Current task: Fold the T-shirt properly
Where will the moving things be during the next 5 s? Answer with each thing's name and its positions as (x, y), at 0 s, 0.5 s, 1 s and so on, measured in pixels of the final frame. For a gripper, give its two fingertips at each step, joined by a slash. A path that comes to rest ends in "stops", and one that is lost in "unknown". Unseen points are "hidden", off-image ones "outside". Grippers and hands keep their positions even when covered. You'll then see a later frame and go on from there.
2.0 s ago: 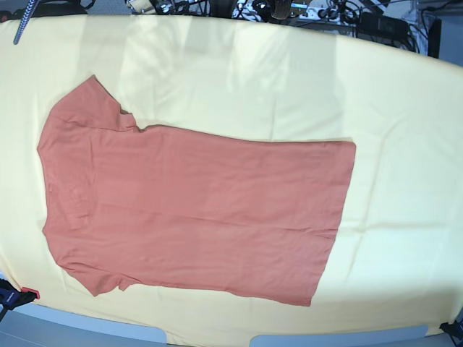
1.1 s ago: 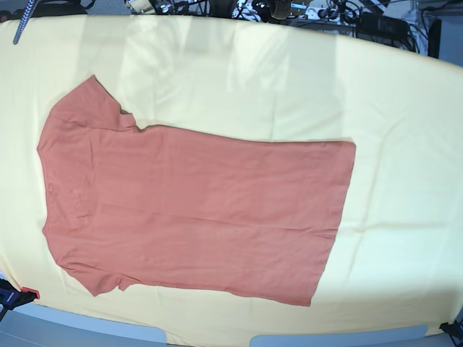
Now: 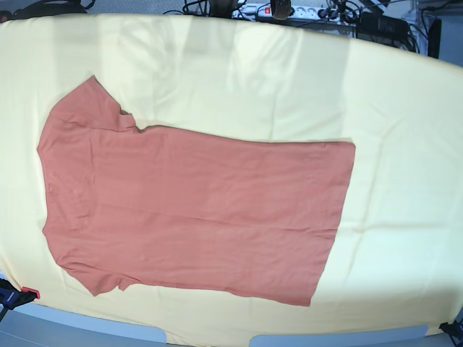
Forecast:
salmon-pink T-shirt: (185, 205) (185, 205) (185, 205) (185, 205) (185, 205) (185, 205) (185, 205) (184, 205) (184, 203) (185, 193) (189, 167)
robot's left gripper: outside outside (327, 4)/(327, 4) (357, 91)/(357, 91) (375, 143)/(360, 116) (352, 166)/(345, 136) (325, 166)/(323, 153) (324, 160)/(324, 157) (346, 172)/(346, 169) (344, 147)/(343, 144) (352, 94)/(351, 91)
robot's right gripper: outside outside outside (53, 69)/(51, 69) (96, 99)/(94, 100) (100, 97)/(91, 104) (106, 75)/(88, 88) (105, 81)/(88, 94) (85, 87)/(84, 88) (74, 76)/(73, 77) (80, 34)/(78, 36)

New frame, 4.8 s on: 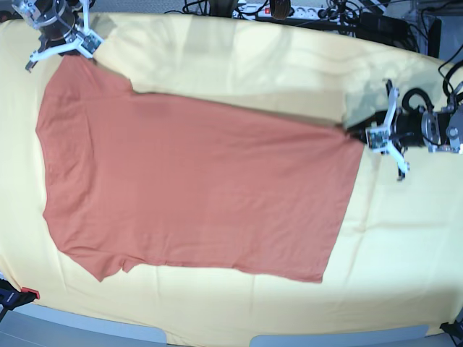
salmon-pink T-shirt: (187, 180) (191, 147) (192, 128) (192, 129) (190, 142) (189, 152) (189, 156) stops
robot's left gripper: (351, 130)/(350, 128) (353, 60)/(353, 57) (352, 59)/(352, 56) (349, 69)/(349, 66) (330, 117)/(330, 114) (332, 143)/(332, 140) (340, 156)/(339, 153) (338, 159)/(337, 156) (341, 148)/(338, 116) (342, 116)/(346, 84) (346, 127)/(347, 95)
robot's right gripper: (81, 51)/(79, 52) (79, 13)/(78, 15) (66, 8)/(64, 9) (62, 35)/(60, 36) (80, 90)/(78, 91) (77, 115)/(75, 117) (66, 123)/(64, 124) (75, 122)/(66, 130) (63, 116)/(40, 133) (76, 77)/(59, 97) (68, 79)/(51, 98)

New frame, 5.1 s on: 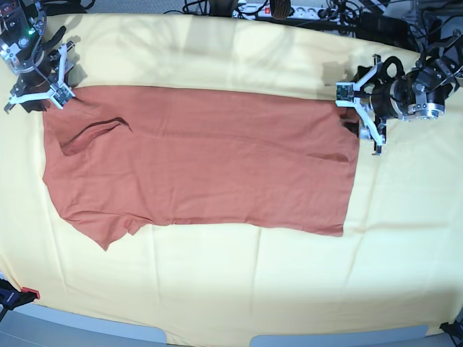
salmon-pink T-shirt: (191, 159) (191, 160) (191, 159) (190, 158) (193, 138) (190, 114) (188, 101) stops
robot's left gripper: (347, 126)/(348, 95) (351, 121)/(352, 104) (362, 147)/(361, 123) (358, 133)/(358, 132) (368, 111)/(368, 110) (371, 77)/(371, 75) (382, 64)/(383, 57) (393, 79)/(395, 65) (409, 143)/(404, 115) (390, 195)/(374, 182) (365, 173)/(355, 168)
robot's right gripper: (69, 80)/(52, 99) (68, 82)/(54, 97) (61, 82)/(46, 100) (51, 89)/(49, 92) (51, 73)/(49, 75) (42, 29)/(41, 31) (43, 12)/(36, 27) (56, 22)/(45, 47) (7, 73)/outside (7, 81)/outside (10, 85)/outside

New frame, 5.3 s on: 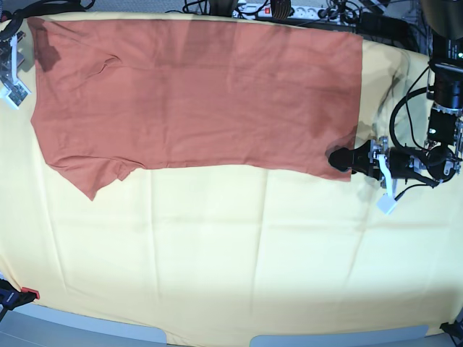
salmon-pink T-shirt: (188, 98) (188, 98) (189, 98) (189, 100) (191, 106) (192, 111) (193, 125) (192, 142) (190, 150) (190, 146) (190, 141)
robot's left gripper: (341, 161)/(332, 156) (339, 167)/(339, 167) (339, 167)/(338, 167) (339, 167)/(338, 167) (339, 167)/(338, 167) (341, 180)/(340, 180) (343, 200)/(342, 200) (349, 214)/(348, 214) (341, 220)/(340, 219) (336, 213)/(336, 213) (345, 202)/(344, 201)
robot's right gripper: (11, 85)/outside (22, 130)/outside (41, 169)/(24, 169) (53, 173)/(44, 165) (73, 168)/(68, 165) (58, 165)/(57, 165) (52, 194)/(50, 194) (58, 209)/(56, 209) (56, 216)/(54, 216) (55, 206)/(53, 206) (55, 196)/(53, 196)

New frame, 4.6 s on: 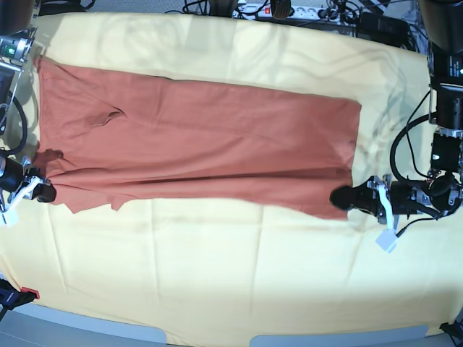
salmon-pink T-shirt: (190, 142) (190, 140) (189, 134) (185, 127) (182, 122) stops
robot's left gripper: (335, 203)/(334, 203) (343, 201)/(343, 201) (345, 185)/(344, 184) (349, 151)/(348, 150) (348, 140)/(348, 139) (352, 144)/(351, 142) (357, 149)/(347, 132) stops
robot's right gripper: (56, 204)/(54, 204) (56, 195)/(54, 195) (57, 192)/(56, 191) (56, 181)/(55, 181) (58, 172)/(56, 172) (58, 175)/(49, 175) (62, 200)/(47, 198) (88, 186)/(71, 186) (92, 179)/(74, 181) (92, 167)/(75, 169) (90, 165)/(89, 165)

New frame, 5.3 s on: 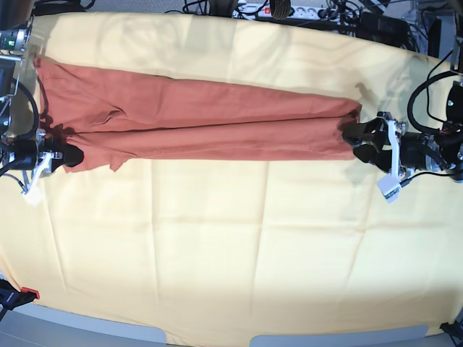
robot's left gripper: (355, 152)/(345, 134) (355, 152)/(345, 134) (355, 152)/(345, 134) (355, 152)/(345, 134) (355, 152)/(345, 135) (355, 152)/(345, 135) (355, 152)/(345, 135) (355, 152)/(345, 135) (355, 152)/(345, 135) (356, 152)/(346, 135) (375, 162)/(365, 144)
robot's right gripper: (85, 161)/(84, 161) (86, 171)/(84, 171) (98, 179)/(97, 180) (89, 173)/(88, 174) (83, 168)/(75, 172) (71, 185)/(67, 187) (81, 167)/(76, 170) (87, 151)/(86, 152) (77, 139)/(76, 140) (62, 124)/(61, 124) (44, 135)/(35, 142)

